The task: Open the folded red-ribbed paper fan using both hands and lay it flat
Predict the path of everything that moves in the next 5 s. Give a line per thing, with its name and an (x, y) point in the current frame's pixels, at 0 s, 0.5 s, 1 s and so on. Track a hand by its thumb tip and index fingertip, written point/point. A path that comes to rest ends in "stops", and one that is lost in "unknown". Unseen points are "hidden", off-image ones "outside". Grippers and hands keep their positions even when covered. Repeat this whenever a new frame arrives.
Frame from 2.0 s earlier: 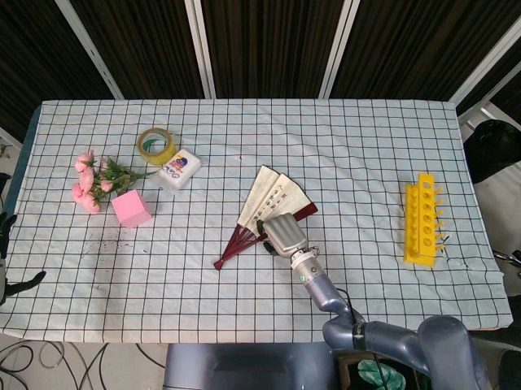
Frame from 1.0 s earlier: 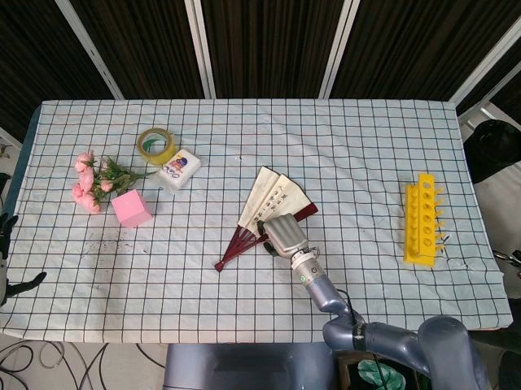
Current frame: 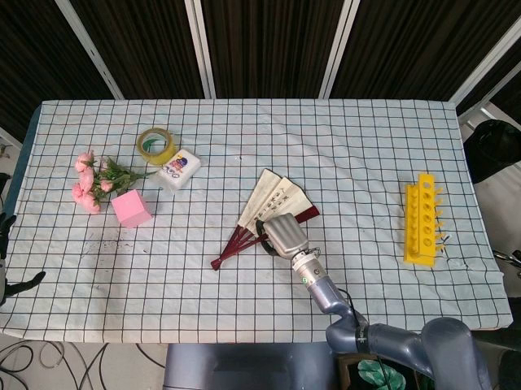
red-ribbed paper folding fan: (268, 212) (268, 205) (266, 179) (256, 180) (241, 190) (229, 202) (222, 205) stops
left robot hand: (44, 273)/(15, 215) (41, 272)/(10, 215) (46, 244)/(15, 186) (97, 171)/(99, 124) (133, 169)/(142, 135) (151, 178)/(165, 149) (175, 182)/(191, 157) (190, 183)/(206, 160) (197, 178)/(213, 155) (201, 175)/(219, 153) (205, 177)/(224, 157)
right robot hand: (263, 241)/(260, 234) (265, 232)/(262, 224) (267, 208)/(265, 201) (260, 209)/(257, 202) (247, 217)/(243, 210) (236, 229)/(231, 222) (230, 231)/(225, 223) (230, 227)/(225, 219) stops

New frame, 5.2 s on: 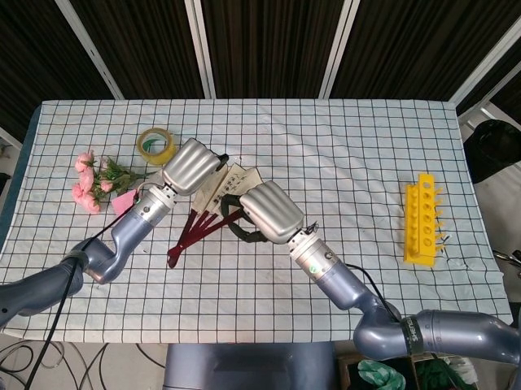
red-ribbed paper folding fan: (222, 202) (226, 199) (237, 192) (248, 185) (260, 177) (269, 174) (278, 174) (283, 177) (278, 185) (273, 195) (273, 202)
left robot hand: (207, 178)/(225, 159) (204, 171)/(217, 163) (191, 169)/(199, 161) (182, 169)/(188, 161) (178, 173)/(183, 165) (177, 178)/(182, 170) (179, 183)/(183, 176) (184, 190)/(188, 182) (187, 196)/(191, 188) (187, 202)/(193, 194) (182, 218)/(205, 190)
right robot hand: (230, 223)/(225, 214) (237, 220)/(232, 212) (263, 213)/(258, 206) (287, 208)/(283, 200) (310, 205)/(306, 198) (322, 207)/(319, 200) (331, 210)/(329, 203) (337, 215)/(335, 207) (342, 229)/(337, 204) (346, 244)/(336, 196) (351, 249)/(341, 196)

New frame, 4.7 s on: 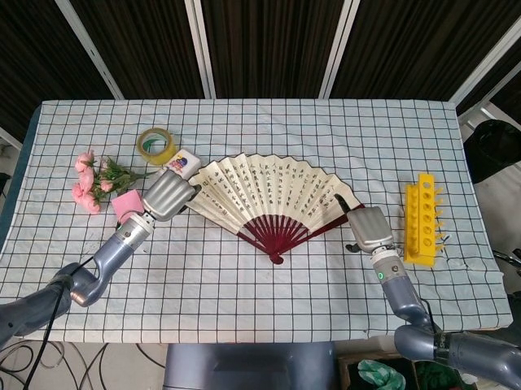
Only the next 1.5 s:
left robot hand: (187, 205)/(193, 197) (175, 224)/(203, 187) (136, 236)/(154, 187) (64, 261)/(56, 203)
right robot hand: (347, 247)/(336, 196) (355, 251)/(346, 197) (381, 261)/(378, 204) (438, 280)/(454, 218)

